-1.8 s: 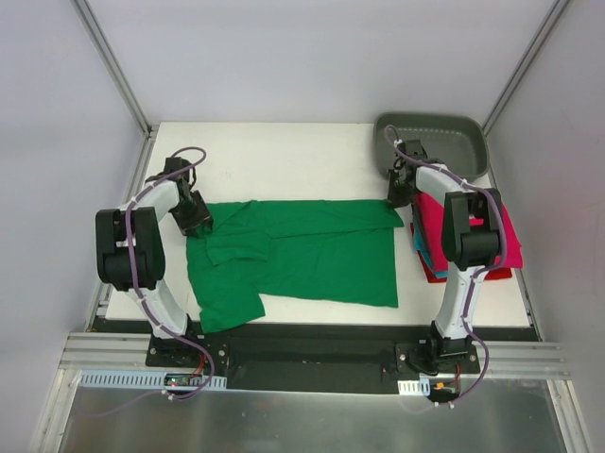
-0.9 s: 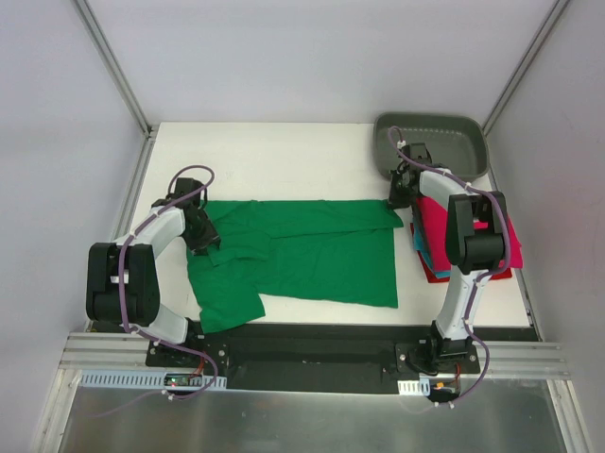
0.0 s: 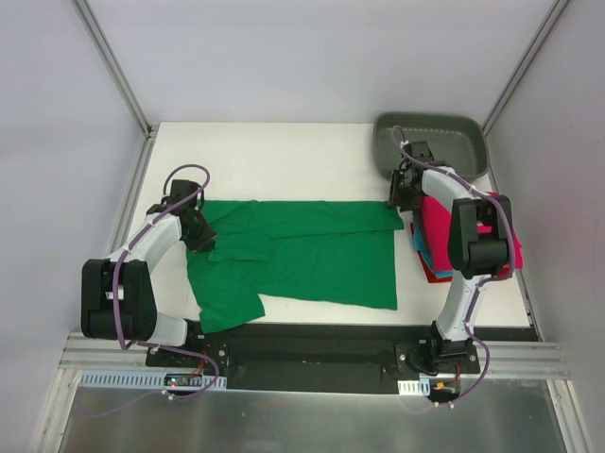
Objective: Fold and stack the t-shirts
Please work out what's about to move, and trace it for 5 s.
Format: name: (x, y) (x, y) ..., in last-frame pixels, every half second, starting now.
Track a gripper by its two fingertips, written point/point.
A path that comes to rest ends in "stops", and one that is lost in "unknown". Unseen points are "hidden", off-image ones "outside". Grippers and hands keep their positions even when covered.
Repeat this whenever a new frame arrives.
green t-shirt: (285, 256) (285, 256) (285, 256) (285, 256) (285, 256) (283, 257) (283, 258) (283, 258) (283, 258) (281, 250) (278, 238)
robot's left gripper: (212, 247)/(213, 246) (211, 242)/(212, 241) (211, 242)/(212, 241) (211, 239)/(212, 238) (210, 229)/(211, 228) (198, 222)/(198, 221) (195, 226)/(196, 226) (178, 260)/(204, 239) (205, 222)/(231, 203) (207, 220)/(231, 202) (204, 197)/(227, 179)
robot's right gripper: (391, 208)/(400, 209) (397, 220)/(404, 221) (397, 228)/(405, 229) (401, 229)/(401, 229) (397, 225)/(397, 225) (398, 226)/(398, 226) (395, 233)/(395, 233) (382, 240)/(406, 243) (358, 213)/(386, 216) (355, 200)/(381, 203) (358, 175)/(385, 176)

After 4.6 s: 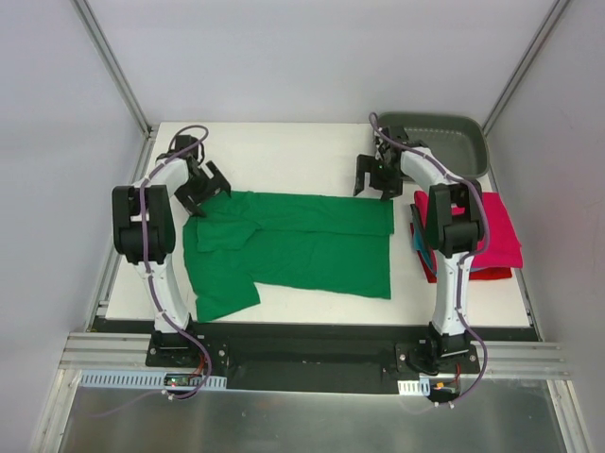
green t-shirt: (281, 247) (277, 236) stops
robot's left gripper: (205, 214)/(229, 195) (197, 196)/(222, 178) (185, 286)/(208, 260) (176, 298)/(194, 269) (183, 304)/(191, 288) (195, 288)/(195, 287) (198, 282)/(198, 281) (198, 281)/(198, 280) (198, 281)/(198, 280) (198, 279)/(199, 279) (204, 258)/(205, 257)
robot's right gripper: (356, 194)/(382, 198) (356, 181)/(383, 180) (353, 251)/(381, 252) (351, 244)/(379, 245) (354, 244)/(382, 245) (358, 251)/(387, 252) (353, 277)/(382, 275) (357, 287)/(380, 288) (362, 293)/(378, 294) (371, 293)/(376, 293) (373, 285)/(373, 285)

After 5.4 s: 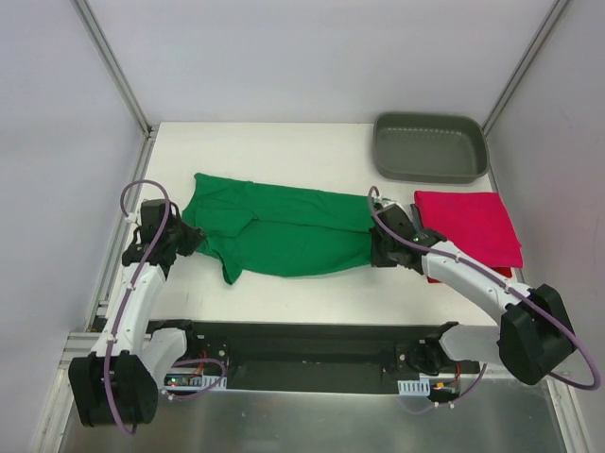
robot's left gripper: (204, 233)/(204, 233) (203, 205)/(203, 204) (203, 193)/(204, 192) (211, 186)/(211, 185) (196, 194)/(216, 170) (221, 229)/(243, 213) (232, 225)/(236, 222) (245, 210)/(246, 210) (257, 201)/(258, 201) (250, 206)/(273, 197) (250, 205)/(278, 196)
robot's right gripper: (374, 260)/(374, 260) (381, 244)/(381, 244) (381, 242)/(381, 242) (380, 234)/(384, 234) (368, 223)/(398, 225) (362, 245)/(389, 243) (371, 248)/(400, 246) (377, 248)/(407, 247) (379, 251)/(409, 249) (379, 251)/(410, 250) (360, 232)/(388, 231)

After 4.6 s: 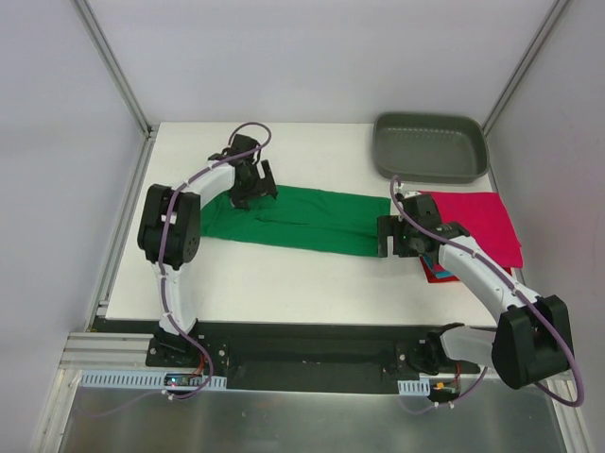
green t-shirt: (281, 218) (281, 218) (286, 214) (302, 214) (314, 213) (314, 213) (314, 213) (314, 213) (314, 213) (313, 215) (310, 225)
robot's left gripper: (249, 206)/(275, 196) (247, 208)/(274, 198) (231, 212)/(254, 195) (272, 170)/(291, 152) (293, 158)/(311, 141) (292, 151)/(317, 140) (259, 284)/(288, 279) (283, 284)/(296, 282) (287, 288)/(293, 287) (286, 291)/(287, 290) (284, 294)/(285, 294)
robot's right gripper: (379, 251)/(410, 250) (355, 225)/(382, 224) (339, 218)/(363, 218) (319, 303)/(343, 296) (317, 287)/(343, 275) (348, 270)/(378, 270) (350, 277)/(378, 279) (348, 280)/(377, 283) (349, 282)/(379, 285) (345, 286)/(365, 288) (351, 294)/(351, 294)

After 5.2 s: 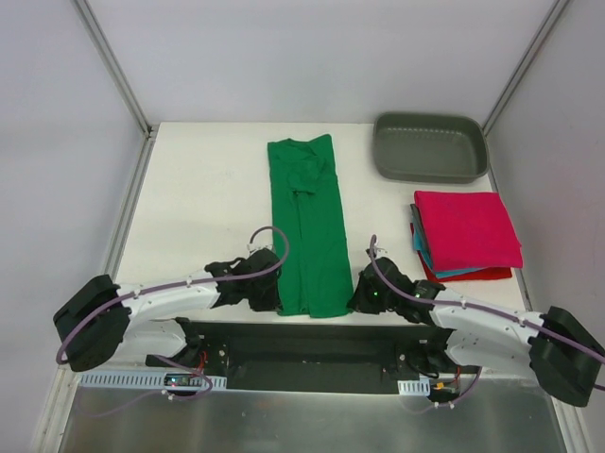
green t-shirt: (309, 228) (305, 228) (303, 211) (302, 204) stops
robot's left gripper: (282, 308)/(282, 307) (278, 298)/(279, 297) (272, 248)/(273, 248) (268, 219)/(269, 219) (270, 210)/(271, 210) (263, 216)/(278, 212) (239, 236)/(269, 225) (230, 267)/(257, 255) stops
robot's right gripper: (348, 305)/(348, 305) (344, 301)/(344, 301) (345, 250)/(345, 250) (340, 218)/(340, 218) (337, 206)/(337, 206) (333, 207)/(339, 208) (313, 218)/(339, 215) (297, 217)/(322, 214) (304, 191)/(330, 188) (282, 231)/(307, 223) (284, 194)/(310, 187)

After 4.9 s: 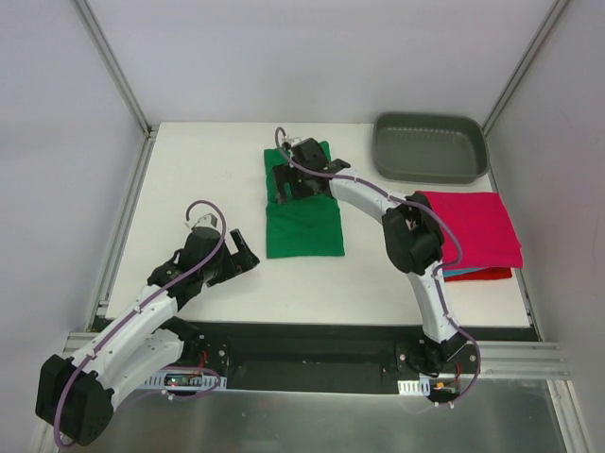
green t-shirt: (302, 202) (302, 202) (302, 202) (302, 202) (302, 202) (302, 202) (302, 202) (303, 206) (305, 230) (307, 255) (307, 243)
robot's left gripper: (229, 271)/(257, 259) (238, 272)/(266, 260) (261, 253)/(273, 247) (269, 253)/(274, 250) (271, 253)/(272, 253) (272, 253)/(272, 253) (271, 254)/(272, 253) (271, 255)/(272, 254) (263, 288)/(264, 288) (266, 304)/(266, 304) (265, 260)/(266, 260)
robot's right gripper: (279, 199)/(304, 192) (324, 220)/(353, 215) (338, 240)/(367, 241) (336, 238)/(364, 240) (333, 244)/(358, 246) (331, 248)/(345, 249) (334, 253)/(344, 254) (337, 254)/(337, 254) (333, 290)/(333, 290) (341, 314)/(341, 314) (354, 263)/(354, 263)

